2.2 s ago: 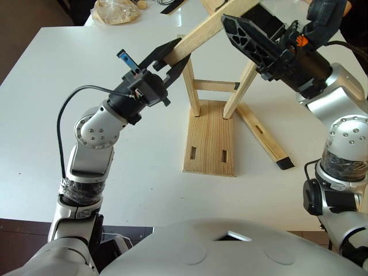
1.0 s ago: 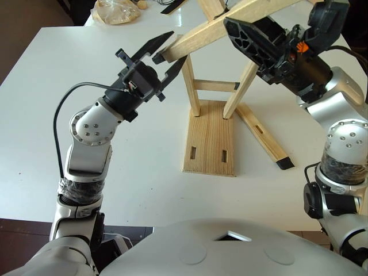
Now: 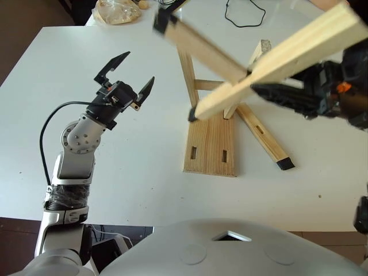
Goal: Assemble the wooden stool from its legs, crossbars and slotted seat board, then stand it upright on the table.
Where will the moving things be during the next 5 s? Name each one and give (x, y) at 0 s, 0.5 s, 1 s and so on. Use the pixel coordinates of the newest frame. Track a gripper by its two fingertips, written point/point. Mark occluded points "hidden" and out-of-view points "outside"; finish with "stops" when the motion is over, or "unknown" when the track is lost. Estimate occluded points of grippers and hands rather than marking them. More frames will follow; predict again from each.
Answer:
slotted wooden seat board: (210, 137) (210, 137) (210, 137) (209, 136) (212, 135) (210, 132) (209, 128) stops
wooden leg 1: (189, 78) (189, 78) (189, 77) (188, 76) (189, 76) (185, 74) (185, 70) (188, 68) stops
wooden leg 2: (247, 79) (247, 79) (246, 79) (246, 78) (246, 77) (242, 74) (241, 70) stops
wooden crossbar with black tip 1: (216, 86) (216, 86) (216, 85) (215, 85) (216, 84) (213, 82) (212, 77) (215, 76) stops
wooden leg 3: (275, 64) (261, 120) (261, 132) (265, 136) (266, 136) (259, 131) (252, 125) (250, 127) (251, 131) stops
wooden crossbar with black tip 2: (201, 48) (213, 119) (216, 133) (220, 135) (222, 137) (217, 134) (212, 128) stops
left gripper: (130, 52)/(154, 76) (133, 60)/(156, 83) (137, 66)/(158, 89) (138, 69)/(159, 91) (140, 73)/(159, 94) (142, 74)/(161, 96) (145, 76)/(163, 98) (147, 80)/(165, 101) (150, 87)/(166, 107) (146, 94)/(163, 114) (139, 101)/(156, 119)
right gripper: (251, 86)/(270, 70) (247, 135)/(260, 118) (249, 147)/(260, 128) (254, 150)/(263, 131) (254, 150)/(263, 131) (247, 146)/(255, 126) (239, 140)/(243, 117) (243, 146)/(249, 116) (258, 153)/(264, 122) (265, 157)/(273, 131) (266, 163)/(278, 143)

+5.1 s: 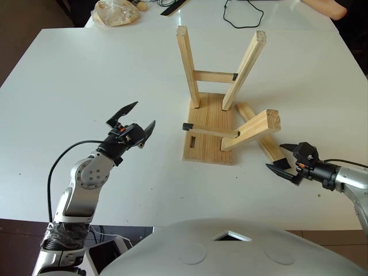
wooden leg 1: (189, 68) (189, 68) (173, 74) stops
wooden leg 2: (244, 71) (244, 71) (229, 70) stops
wooden crossbar with black tip 1: (216, 76) (216, 76) (201, 79) stops
wooden leg 4: (262, 135) (262, 133) (262, 128) (313, 26) (265, 26) (236, 40) (210, 57) (190, 70) (190, 69) (190, 68) (147, 56)
left gripper: (138, 102)/(155, 120) (142, 100)/(159, 119) (134, 89)/(153, 108) (95, 21)/(131, 43) (183, 4)/(213, 24) (205, 18)/(229, 42) (211, 41)/(227, 69) (216, 59)/(225, 91) (215, 58)/(225, 91) (214, 57)/(224, 91) (168, 45)/(179, 74)
right gripper: (266, 164)/(279, 145) (264, 154)/(277, 141) (269, 147)/(280, 137) (310, 68)/(328, 62) (278, 82)/(293, 56) (267, 98)/(278, 68) (261, 116)/(269, 83) (257, 129)/(261, 95) (260, 125)/(257, 90) (262, 122)/(254, 86) (274, 103)/(273, 76)

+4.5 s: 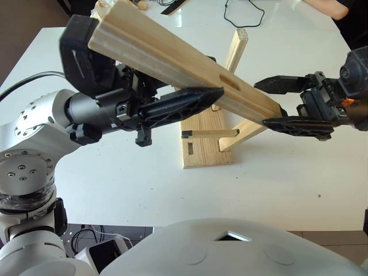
slotted wooden seat board: (204, 131) (204, 131) (204, 131) (204, 131) (204, 131) (203, 131) (203, 131) (194, 134) (195, 134) (196, 129) (195, 125)
wooden leg 1: (173, 74) (173, 74) (173, 74) (173, 74) (173, 74) (172, 74) (171, 75) (158, 79) (160, 79) (162, 76) (160, 73)
wooden leg 2: (229, 70) (229, 70) (229, 70) (229, 70) (229, 70) (228, 70) (227, 70) (214, 71) (216, 72) (215, 68) (212, 65)
wooden crossbar with black tip 1: (201, 79) (201, 79) (201, 79) (201, 79) (201, 79) (200, 80) (199, 80) (186, 83) (188, 83) (188, 79) (186, 76)
wooden leg 3: (251, 127) (251, 127) (251, 127) (251, 127) (251, 127) (250, 127) (249, 127) (239, 129) (240, 130) (240, 122) (238, 115)
wooden crossbar with black tip 2: (210, 134) (210, 134) (210, 134) (210, 134) (210, 134) (209, 134) (208, 134) (198, 139) (199, 139) (202, 131) (201, 125)
wooden leg 4: (190, 68) (147, 56) (104, 44) (109, 71) (147, 125) (151, 131) (156, 136) (154, 139) (158, 141) (163, 133) (163, 127)
left gripper: (214, 57)/(224, 91) (168, 45)/(179, 74) (122, 32)/(134, 57) (122, 61)/(132, 83) (153, 117)/(159, 136) (158, 122)/(163, 141) (163, 127)/(167, 147) (162, 131)/(165, 150) (166, 133)/(169, 153) (170, 127)/(174, 145) (170, 121)/(174, 138)
right gripper: (262, 122)/(254, 86) (274, 103)/(273, 76) (287, 85)/(293, 67) (279, 99)/(288, 82) (257, 136)/(266, 114) (256, 135)/(264, 113) (254, 135)/(263, 112) (250, 133)/(259, 111) (249, 135)/(258, 112) (244, 135)/(254, 115) (240, 136)/(248, 116)

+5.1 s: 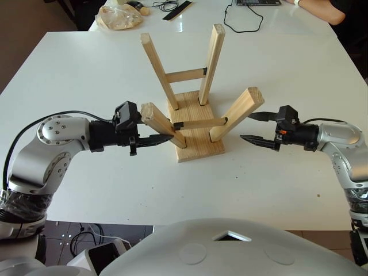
slotted wooden seat board: (194, 125) (194, 124) (194, 123) (194, 123) (194, 123) (194, 123) (195, 123) (195, 123) (195, 121) (194, 118) (195, 116)
wooden leg 2: (212, 64) (211, 63) (210, 62) (210, 62) (209, 62) (209, 62) (210, 62) (210, 63) (209, 61) (205, 58) (206, 56)
wooden crossbar with black tip 1: (186, 75) (185, 74) (185, 73) (185, 73) (183, 73) (183, 73) (185, 73) (186, 74) (184, 72) (181, 70) (182, 68)
wooden leg 3: (237, 114) (237, 112) (237, 111) (237, 111) (236, 110) (235, 109) (237, 110) (237, 109) (236, 106) (233, 102) (234, 99)
wooden crossbar with black tip 2: (200, 124) (200, 122) (200, 121) (200, 121) (199, 121) (199, 120) (201, 123) (202, 122) (202, 119) (200, 115) (203, 113)
wooden leg 4: (163, 125) (163, 124) (164, 123) (164, 123) (162, 124) (164, 124) (166, 123) (169, 122) (169, 120) (169, 116) (173, 114)
left gripper: (170, 120)/(174, 136) (170, 119)/(174, 135) (170, 118)/(175, 134) (170, 118)/(175, 134) (169, 118)/(174, 135) (170, 118)/(175, 135) (172, 118)/(177, 133) (174, 117)/(179, 133) (174, 116)/(179, 131) (174, 112)/(179, 127) (177, 110)/(183, 125)
right gripper: (240, 136)/(247, 116) (243, 130)/(251, 111) (248, 101)/(259, 86) (243, 10)/(264, 4) (168, 57)/(189, 27) (167, 89)/(178, 60) (179, 113)/(183, 85) (181, 96)/(189, 71) (190, 42)/(212, 21) (215, 62)/(235, 49) (257, 72)/(277, 66)

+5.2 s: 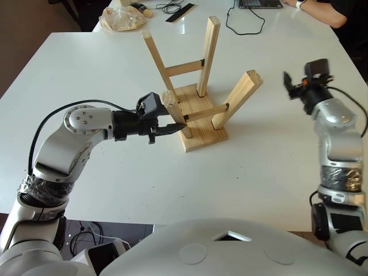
wooden leg 1: (160, 67) (163, 66) (164, 65) (160, 64) (158, 64) (156, 64) (154, 65) (150, 70) (146, 75) (145, 76) (147, 80)
wooden leg 2: (208, 56) (212, 57) (213, 55) (210, 53) (208, 53) (206, 53) (203, 53) (198, 54) (194, 56) (191, 55) (189, 56)
wooden crossbar with black tip 1: (185, 68) (188, 68) (188, 67) (185, 65) (184, 65) (182, 65) (180, 66) (176, 69) (172, 73) (170, 73) (171, 76)
wooden leg 3: (237, 99) (238, 104) (241, 101) (237, 99) (236, 98) (235, 98) (235, 97) (237, 97) (238, 96) (238, 94) (244, 90)
wooden crossbar with black tip 2: (206, 113) (205, 116) (208, 114) (204, 113) (203, 112) (202, 112) (203, 113) (207, 114) (210, 115) (211, 113) (222, 109)
wooden leg 4: (177, 114) (173, 116) (177, 114) (173, 113) (172, 113) (171, 113) (173, 115) (177, 119) (182, 123) (184, 122) (199, 123)
left gripper: (180, 110)/(187, 125) (178, 112)/(184, 128) (181, 110)/(188, 125) (178, 110)/(184, 125) (177, 110)/(184, 125) (177, 109)/(184, 124) (173, 111)/(180, 126) (162, 115)/(172, 131) (151, 120)/(163, 136) (166, 113)/(178, 132) (200, 124)/(211, 142)
right gripper: (284, 71)/(306, 65) (233, 77)/(254, 67) (273, 85)/(295, 75) (229, 98)/(245, 87) (228, 93)/(245, 83) (228, 88)/(245, 79) (230, 92)/(247, 83) (236, 111)/(251, 99) (243, 130)/(256, 114) (231, 159)/(237, 140) (230, 156)/(236, 137)

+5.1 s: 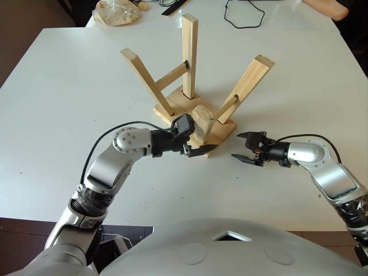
slotted wooden seat board: (195, 121) (198, 119) (197, 119) (199, 124) (203, 134) (205, 141) (207, 148) (208, 148) (208, 150) (204, 153) (205, 154)
wooden leg 1: (147, 81) (151, 86) (150, 86) (153, 100) (161, 125) (164, 138) (168, 150) (170, 130) (165, 115) (155, 132) (155, 135)
wooden leg 2: (189, 56) (187, 56) (186, 56) (181, 64) (175, 78) (174, 86) (174, 93) (175, 90) (173, 92) (176, 92) (188, 90)
wooden crossbar with black tip 1: (172, 76) (173, 78) (172, 78) (171, 88) (172, 106) (174, 115) (175, 124) (176, 111) (171, 103) (170, 116) (177, 118)
wooden leg 3: (245, 90) (249, 83) (248, 83) (247, 82) (248, 84) (250, 90) (253, 95) (248, 92) (241, 91) (250, 102) (264, 112)
wooden crossbar with black tip 2: (225, 108) (232, 101) (231, 101) (234, 105) (242, 114) (246, 120) (249, 126) (251, 117) (246, 108) (244, 129) (248, 143)
wooden leg 4: (203, 123) (219, 120) (218, 120) (231, 124) (255, 133) (262, 141) (269, 149) (272, 130) (265, 112) (258, 145) (251, 171)
left gripper: (208, 127)/(219, 145) (181, 135)/(191, 154) (137, 98)/(151, 113) (146, 93)/(160, 109) (149, 119)/(163, 138) (151, 130)/(162, 151) (153, 142)/(162, 164) (152, 141)/(160, 163) (151, 141)/(158, 163) (149, 132)/(159, 155) (131, 129)/(143, 148)
right gripper: (231, 154)/(236, 135) (241, 136)/(251, 120) (241, 132)/(251, 117) (240, 130)/(250, 113) (243, 136)/(253, 118) (247, 149)/(255, 130) (251, 162)/(257, 141) (255, 161)/(260, 140) (259, 159)/(262, 137) (261, 164)/(264, 138) (265, 167)/(270, 145)

